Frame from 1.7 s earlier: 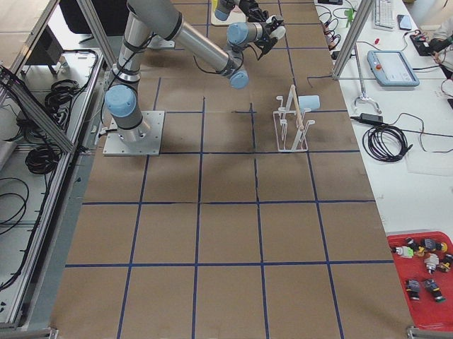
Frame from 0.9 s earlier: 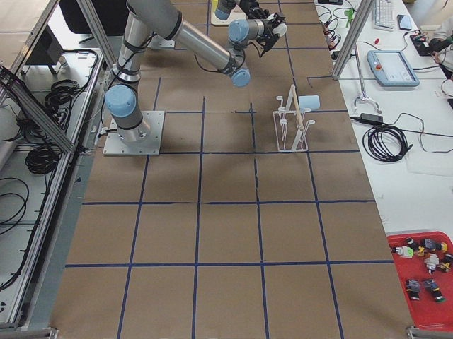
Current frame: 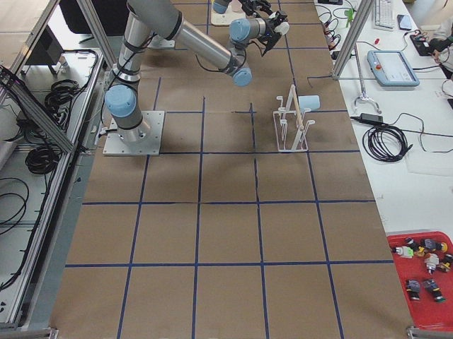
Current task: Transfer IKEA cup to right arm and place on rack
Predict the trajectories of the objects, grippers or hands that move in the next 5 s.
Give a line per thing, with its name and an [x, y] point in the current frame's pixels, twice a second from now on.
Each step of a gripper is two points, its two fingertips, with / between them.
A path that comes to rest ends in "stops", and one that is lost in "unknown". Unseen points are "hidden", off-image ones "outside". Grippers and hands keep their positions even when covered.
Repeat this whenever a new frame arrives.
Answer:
white cup: [281, 28] [298, 25] [308, 41] [317, 60] [322, 77] [322, 92] [322, 107] [321, 110] [320, 112] stops
robot's left gripper: [273, 17]/[262, 20] [272, 6]/[261, 8] [279, 1]/[273, 2] outside outside outside outside outside stops
robot's right gripper: [287, 21]/[278, 32] [300, 18]/[296, 34] [309, 25]/[313, 41] [315, 46]/[324, 58] [327, 84]/[335, 95] [332, 101]/[338, 112] [326, 100]/[331, 112] [323, 103]/[327, 116] [326, 106]/[330, 118] [325, 107]/[329, 120] [322, 109]/[326, 122]

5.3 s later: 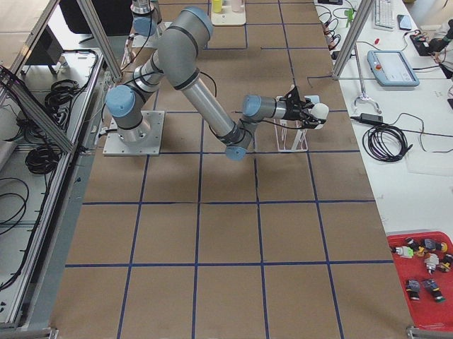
white cup: [318, 116] [314, 121] [311, 126] stops
robot's right gripper: [322, 109]/[326, 122] [321, 105]/[326, 122] [325, 97]/[332, 114] [329, 68]/[337, 85] [318, 53]/[325, 68] [287, 48]/[292, 64] [249, 50]/[251, 66] [232, 44]/[234, 58] stops

